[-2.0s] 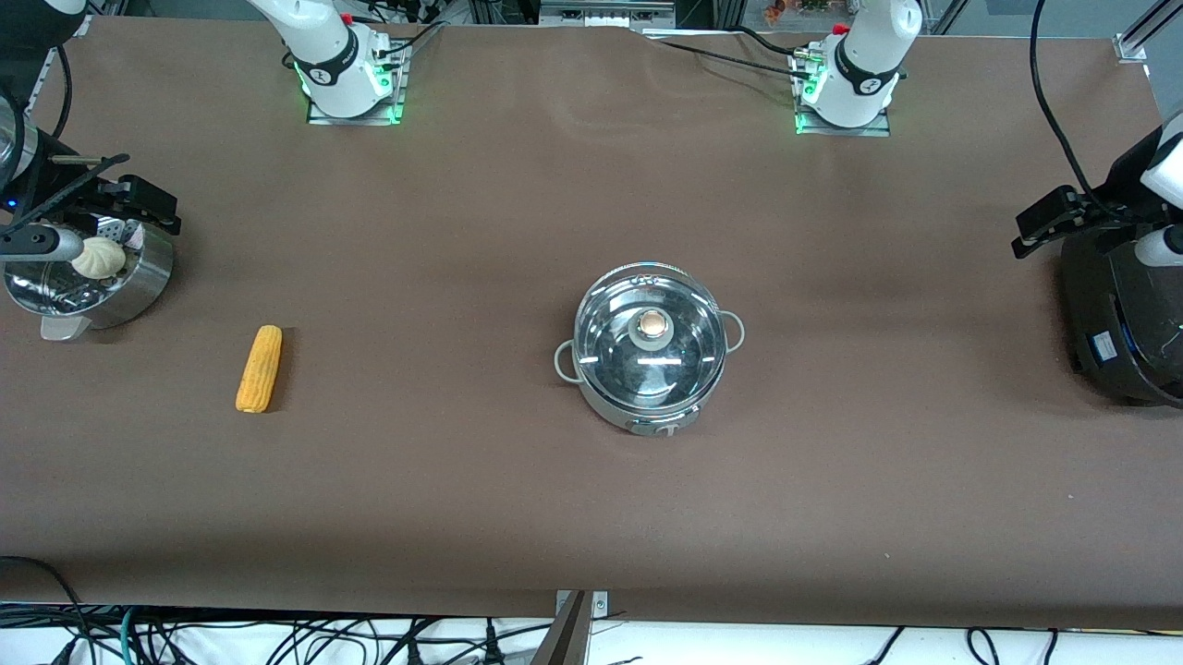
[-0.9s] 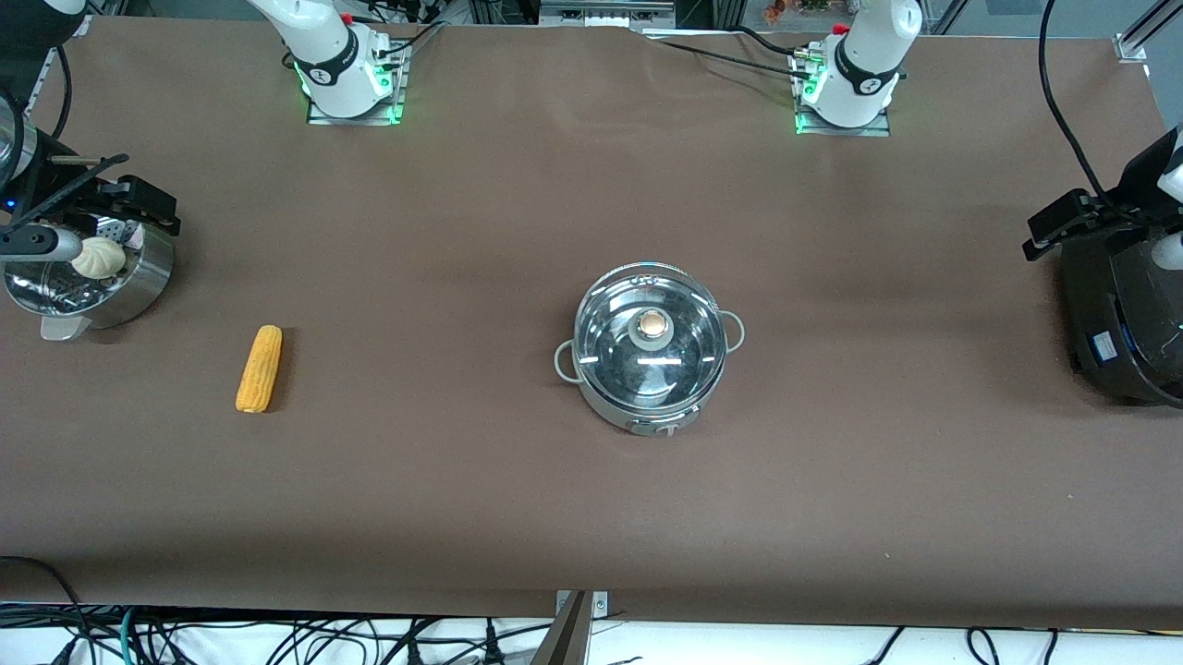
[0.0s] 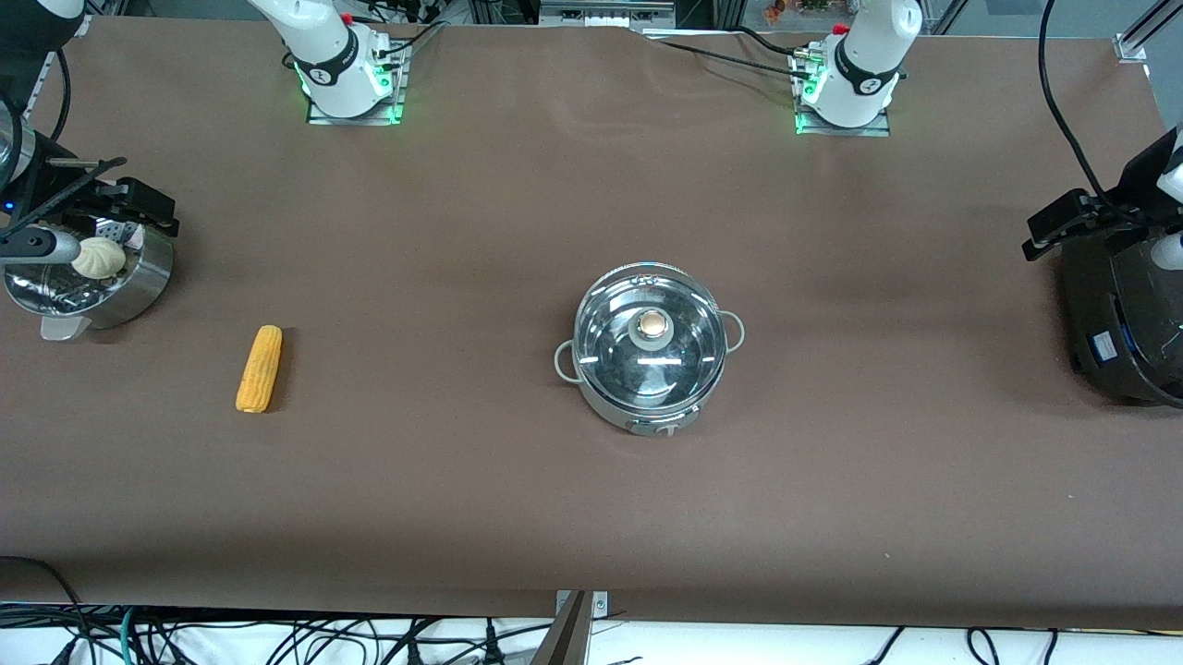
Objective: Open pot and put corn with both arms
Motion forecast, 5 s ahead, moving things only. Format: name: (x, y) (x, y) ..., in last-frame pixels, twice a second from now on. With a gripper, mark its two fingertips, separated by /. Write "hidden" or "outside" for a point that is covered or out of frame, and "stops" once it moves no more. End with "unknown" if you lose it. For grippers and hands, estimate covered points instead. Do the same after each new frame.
robot's left gripper: (1028, 253)/(1105, 249) (1027, 253)/(1105, 249) (1027, 253)/(1105, 249) (1017, 252)/(1094, 249) (1013, 254)/(1090, 252) (1010, 260)/(1085, 257) (1002, 252)/(1077, 249) (921, 256)/(990, 251) (788, 298)/(852, 290) (654, 302)/(714, 290) (624, 321)/(681, 310)
robot's right gripper: (96, 230)/(171, 230) (96, 230)/(171, 230) (97, 231)/(172, 231) (96, 249)/(171, 249) (123, 289)/(193, 289) (163, 337)/(225, 338) (223, 371)/(276, 373) (224, 373)/(274, 377) (228, 371)/(275, 376) (228, 373)/(274, 378) (242, 373)/(270, 376)

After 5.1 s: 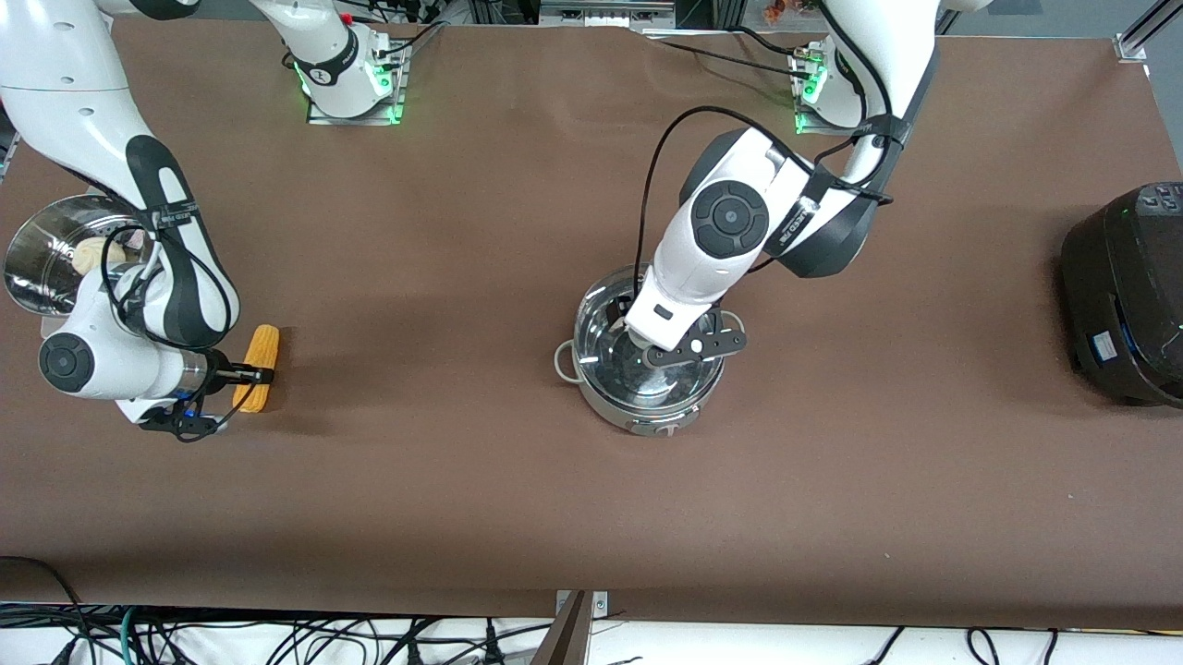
yellow corn cob: (257, 368) (259, 369) (240, 375) (184, 349) (166, 328) (261, 321) (292, 317) (390, 315) (489, 313) (581, 305) (626, 310)
glass lid with knob: (649, 336) (649, 336) (649, 336) (649, 336) (649, 336) (653, 334) (688, 327) (793, 335) (872, 342) (881, 349) (872, 354)
robot's left gripper: (624, 324)/(680, 313) (626, 331)/(681, 321) (625, 328)/(676, 319) (632, 328)/(667, 322) (634, 328)/(663, 323) (637, 325)/(666, 320) (664, 317)/(694, 312) (772, 330)/(805, 329) (878, 333)/(910, 336) (879, 342)/(907, 346) (868, 347)/(894, 351)
robot's right gripper: (244, 373)/(268, 376) (248, 375)/(270, 377) (234, 385)/(253, 386) (178, 363)/(200, 363) (162, 338)/(186, 337) (257, 328)/(279, 329) (272, 326)/(295, 325) (355, 323)/(379, 322) (482, 325)/(505, 325) (574, 308)/(594, 309) (621, 315)/(640, 317)

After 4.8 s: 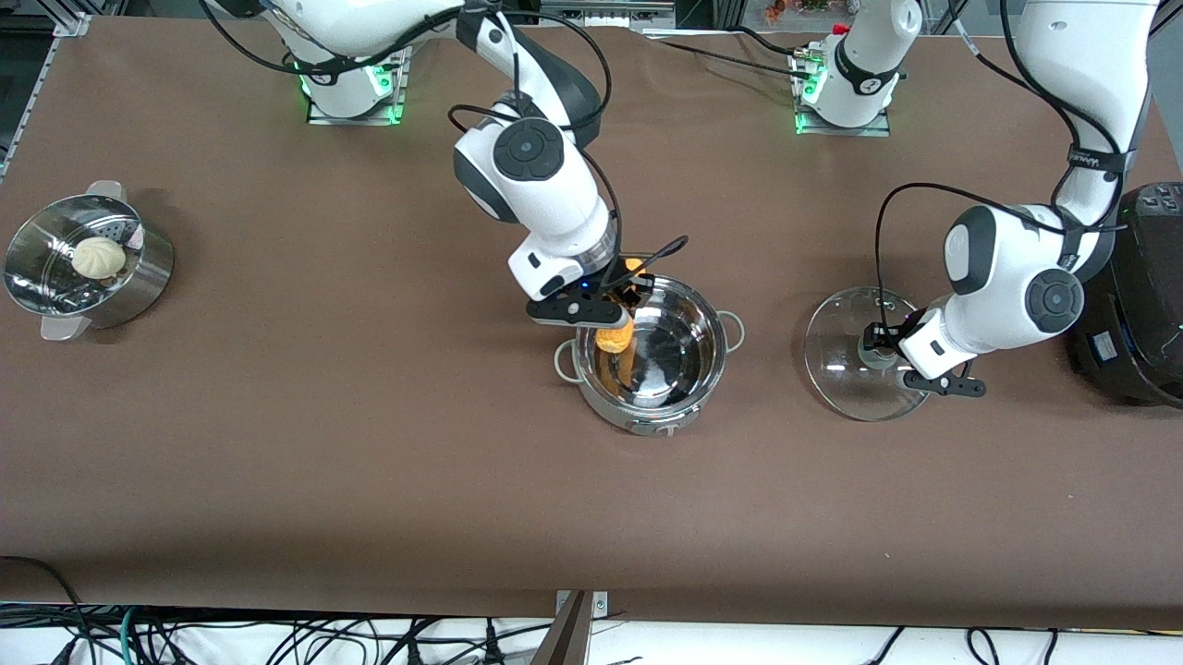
yellow corn cob: (623, 307) (633, 316) (643, 326) (647, 343) (647, 366) (660, 369) stops
robot's left gripper: (869, 346)/(895, 349) (868, 348)/(893, 351) (878, 352)/(926, 357) (941, 333)/(999, 339) (1045, 274)/(1124, 271) (1056, 277)/(1136, 269) (1054, 277)/(1135, 270) (1044, 276)/(1125, 271) (1043, 275)/(1124, 270) (1029, 260)/(1105, 255) (1028, 260)/(1103, 255)
robot's right gripper: (613, 313)/(632, 315) (631, 320)/(650, 321) (633, 340)/(651, 342) (636, 337)/(657, 338) (612, 343)/(665, 345) (522, 356)/(584, 356) (330, 350)/(400, 350) (202, 313)/(276, 321) (118, 262)/(184, 278) (96, 198)/(165, 216) (100, 212)/(172, 220)

